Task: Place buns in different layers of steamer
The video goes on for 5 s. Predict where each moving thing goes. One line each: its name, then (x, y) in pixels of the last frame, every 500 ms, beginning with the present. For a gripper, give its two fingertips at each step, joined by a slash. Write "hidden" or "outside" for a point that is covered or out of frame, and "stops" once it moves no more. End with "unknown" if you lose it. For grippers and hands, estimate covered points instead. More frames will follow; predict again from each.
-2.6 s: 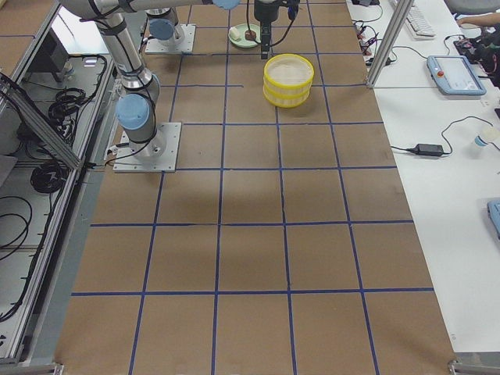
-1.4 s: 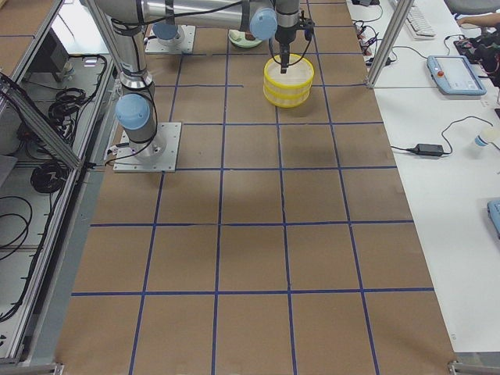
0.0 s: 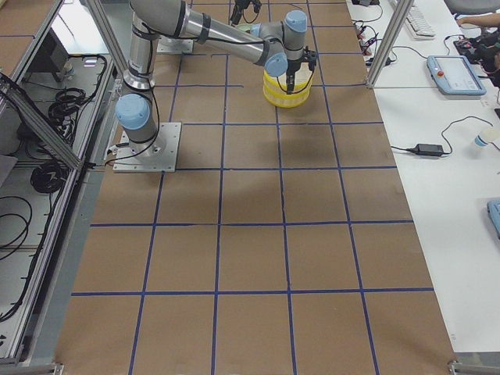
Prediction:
yellow steamer layer: (288, 75) (290, 73) (291, 71) (297, 87) (298, 101) (298, 113) (297, 122) (296, 122) (296, 122) (297, 118) (298, 113)
white bun: hidden hidden hidden (235, 34) (236, 33) (236, 32) (242, 29) (258, 21) (278, 36) hidden hidden
robot's left gripper: (231, 20)/(230, 28) (234, 23)/(235, 31) (234, 26)/(235, 33) (233, 27)/(235, 34) (233, 29)/(234, 33) (234, 31)/(234, 31) (239, 25)/(239, 25) (257, 14)/(257, 14) (278, 31)/(278, 31) (288, 56)/(288, 57) (286, 59)/(289, 62)
robot's right gripper: (288, 85)/(289, 93) (289, 90)/(289, 91) (291, 85)/(292, 87) (295, 100)/(295, 101) (299, 129)/(299, 130) (299, 139)/(299, 141) (298, 141)/(298, 143) stops

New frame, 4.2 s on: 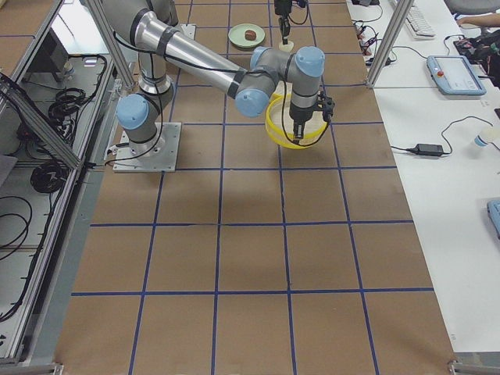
yellow steamer layer: (296, 122) (297, 116) (298, 110) (297, 100) (294, 87) (291, 74) stops
robot's left gripper: (285, 42)/(285, 42) (287, 62)/(287, 62) (288, 50)/(292, 55) (288, 16)/(291, 22) (260, 8)/(263, 15) (246, 18)/(247, 25) (251, 22)/(251, 30) (253, 25)/(253, 33) (252, 25)/(253, 33) (249, 30)/(250, 36) (254, 27)/(254, 29)
robot's right gripper: (296, 140)/(296, 142) (296, 140)/(296, 142) (296, 138)/(296, 140) (297, 107)/(297, 108) (288, 85)/(287, 87) (285, 86)/(285, 88) stops

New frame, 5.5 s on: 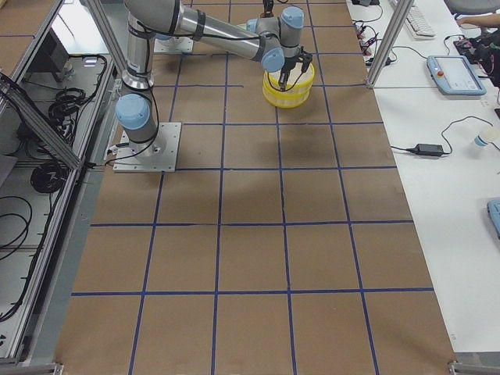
brown bun: hidden hidden (276, 14) hidden hidden hidden (287, 38) (290, 48) (293, 58) (295, 64) (294, 65)
robot's left gripper: (265, 15)/(266, 17) (276, 17)/(277, 18) (274, 13)/(275, 15) (275, 11)/(275, 12) (274, 11)/(274, 12) (280, 20)/(281, 22) (287, 39)/(287, 40) (293, 48)/(295, 49) (292, 43)/(298, 47) (287, 19)/(292, 24) outside/(273, 3)
robot's right gripper: (283, 88)/(282, 90) (283, 88)/(282, 90) (284, 86)/(281, 92) (290, 81)/(287, 89) (290, 73)/(287, 84) (275, 55)/(273, 68) (272, 49)/(272, 66) (266, 47)/(268, 63) stops

